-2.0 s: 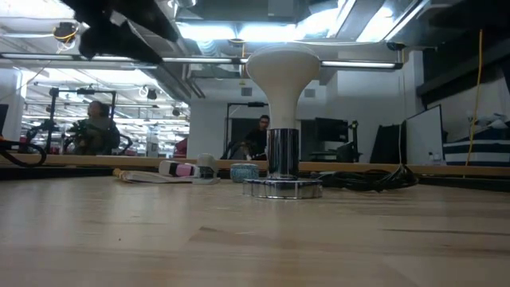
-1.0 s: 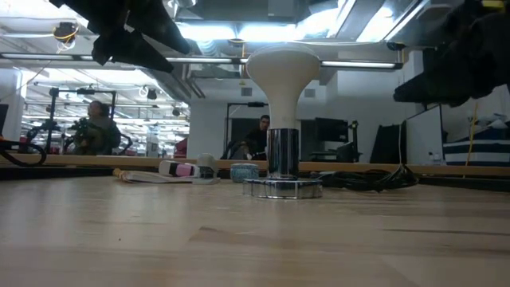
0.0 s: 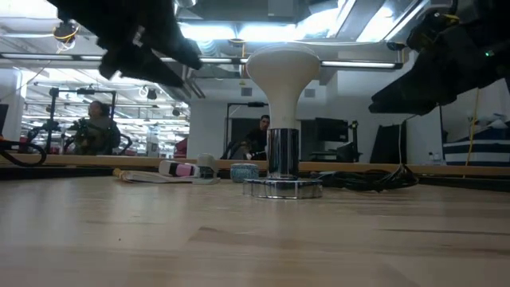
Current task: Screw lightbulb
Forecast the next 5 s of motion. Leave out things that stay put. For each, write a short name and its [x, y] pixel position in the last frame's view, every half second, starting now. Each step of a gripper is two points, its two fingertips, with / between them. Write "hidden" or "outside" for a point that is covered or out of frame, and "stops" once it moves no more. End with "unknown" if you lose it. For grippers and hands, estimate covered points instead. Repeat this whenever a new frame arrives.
robot's left gripper: [183, 79]/[199, 63] [241, 111]/[263, 100] [267, 113]/[287, 99] [278, 118]/[297, 103] [277, 122]/[290, 108] [295, 113]/[306, 101] [295, 124]/[305, 109] [296, 120]/[304, 109] [298, 119]/[305, 109] [298, 121]/[305, 112] [295, 122]/[303, 117]
robot's right gripper: [374, 91]/[372, 100] [373, 96]/[372, 104] [369, 128]/[369, 131] [359, 137]/[360, 139] [357, 133]/[358, 136] [351, 123]/[353, 128] [353, 130]/[355, 132] [349, 137]/[350, 135] [328, 141]/[325, 135] [307, 183]/[304, 171] [332, 201]/[321, 197]

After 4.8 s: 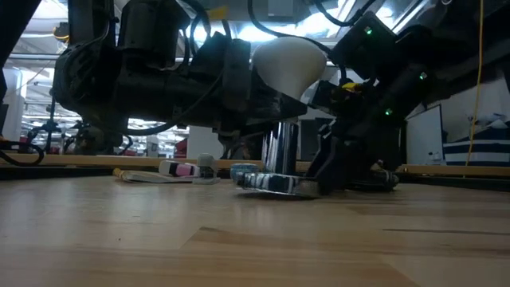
white lightbulb: [288, 75] [285, 78] [282, 81] [281, 81] [282, 78] [287, 75] [291, 74] [291, 75] [290, 83] [289, 88] [289, 87]
chrome lamp socket base: [279, 165] [278, 167] [278, 168] [277, 168] [278, 164] [270, 161] [265, 159] [275, 155] [287, 161] [290, 169] [291, 169]
bundled black power cord: [353, 180] [384, 183] [414, 185] [428, 187] [430, 187] [428, 193] [426, 197] [429, 195] [433, 194] [436, 192] [438, 191]
robot's left gripper: [297, 122]/[304, 115] [293, 123]/[301, 118] [292, 125]/[300, 120] [293, 119]/[301, 114] [294, 117]/[302, 109] [295, 117]/[302, 110] [294, 117]/[302, 110] [295, 117]/[304, 110] [302, 117]/[311, 111] [302, 130]/[310, 124] [302, 129]/[311, 122]
robot's right gripper: [322, 198]/[314, 189] [316, 181]/[307, 185] [315, 164]/[304, 170] [297, 112]/[296, 121] [310, 143]/[317, 138] [308, 174]/[312, 171] [288, 131]/[294, 132] [303, 115]/[309, 119] [335, 185]/[347, 177] [343, 186]/[356, 174] [348, 188]/[359, 176]

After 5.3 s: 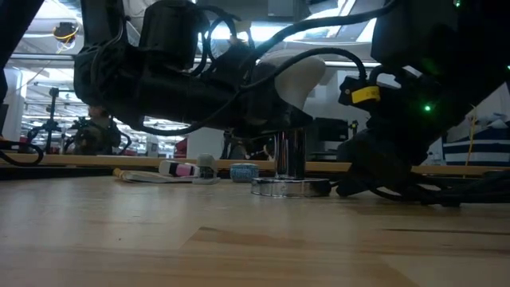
robot's right gripper: [347, 188]/[358, 176] [350, 170]/[361, 158] [347, 168]/[358, 156] [367, 143]/[371, 129] [341, 146]/[349, 133] [332, 162]/[339, 152] [313, 175]/[320, 167] [312, 173]/[312, 172] [303, 138]/[303, 138] [314, 167]/[314, 167] [314, 178]/[314, 178]

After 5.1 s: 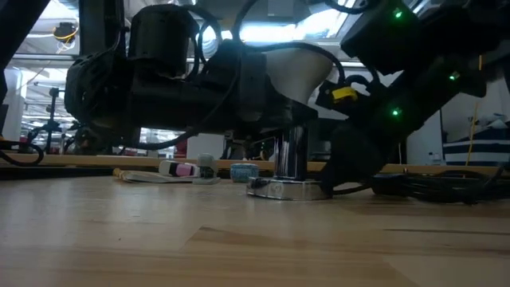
white lightbulb: [296, 83] [300, 76] [286, 84] [286, 83] [285, 83] [283, 83] [278, 84] [278, 82] [277, 81] [271, 82] [275, 79]
chrome lamp socket base: [289, 169] [283, 163] [287, 170] [286, 170] [285, 170] [279, 170] [272, 170] [270, 169] [267, 169] [257, 167] [259, 163]
bundled black power cord: [437, 187] [440, 190] [442, 192] [442, 192] [442, 192] [434, 195] [418, 199] [420, 199] [407, 199] [346, 196] [327, 196]
robot's left gripper: [306, 131]/[314, 126] [306, 130]/[314, 125] [304, 134]/[313, 129] [305, 133]/[314, 128] [303, 133]/[312, 128] [298, 133]/[308, 128] [298, 133]/[308, 129] [299, 132]/[309, 126] [299, 131]/[309, 126] [295, 136]/[305, 132] [301, 131]/[310, 126]
robot's right gripper: [315, 179]/[315, 179] [326, 170]/[326, 170] [307, 138]/[308, 138] [311, 162]/[311, 162] [308, 177]/[308, 177] [316, 175]/[317, 175] [313, 153]/[313, 153] [305, 172]/[305, 172] [292, 183]/[292, 183] [288, 162]/[288, 163] [317, 155]/[317, 155]

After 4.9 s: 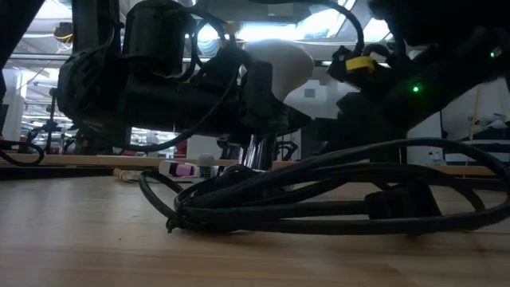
white lightbulb: [273, 80] [283, 75] [292, 72] [299, 78] [305, 80] [306, 78] [305, 79] [300, 78] [283, 79] [266, 81] [269, 81]
chrome lamp socket base: [257, 164] [264, 160] [270, 157] [273, 161] [275, 163] [275, 164] [275, 164] [266, 162] [264, 164] [261, 167] [265, 170]
bundled black power cord: [327, 195] [329, 200] [332, 204] [336, 203] [339, 201] [339, 198] [342, 197] [342, 195] [344, 191] [347, 187] [349, 187]
robot's left gripper: [298, 134]/[308, 129] [316, 121]/[324, 113] [321, 117]/[330, 109] [328, 128]/[338, 123] [327, 133]/[336, 126] [328, 133]/[338, 130] [328, 144]/[345, 136] [317, 124]/[337, 122] [298, 112]/[321, 116] [276, 109]/[302, 109] [270, 131]/[296, 126]
robot's right gripper: [314, 155]/[314, 155] [311, 168]/[311, 168] [334, 141]/[334, 141] [317, 95]/[317, 95] [309, 84]/[309, 84] [308, 85]/[308, 85] [307, 84]/[307, 84] [308, 86]/[308, 86] [298, 74]/[299, 74] stops

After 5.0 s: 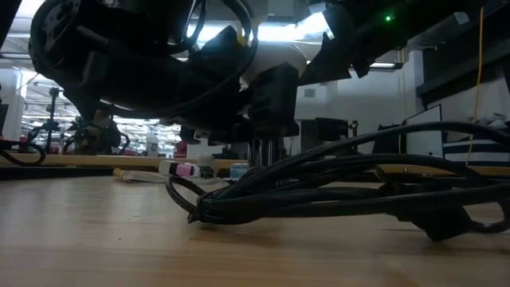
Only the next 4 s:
white lightbulb: [269, 81] [269, 81] [246, 84] [237, 84] [239, 84] [243, 82] [245, 77] [250, 70] [256, 65]
chrome lamp socket base: [265, 170] [265, 170] [246, 170] [235, 170] [235, 169] [238, 167] [243, 162] [252, 155] [259, 148]
bundled black power cord: [349, 187] [349, 187] [331, 185] [316, 184] [312, 183] [315, 184] [326, 191] [335, 198] [336, 198]
robot's left gripper: [270, 131]/[296, 126] [269, 125]/[296, 119] [232, 127]/[256, 118] [223, 134]/[245, 123] [233, 140]/[255, 125] [246, 123]/[264, 114] [250, 115]/[261, 109] [260, 110]/[270, 103] [268, 102]/[278, 93]
robot's right gripper: [297, 72]/[298, 72] [297, 72]/[297, 72] [297, 73]/[297, 73] [297, 73]/[297, 73] [294, 83]/[294, 83] [295, 131]/[295, 131] [286, 140]/[286, 140] [278, 155]/[278, 155] [276, 158]/[276, 158]

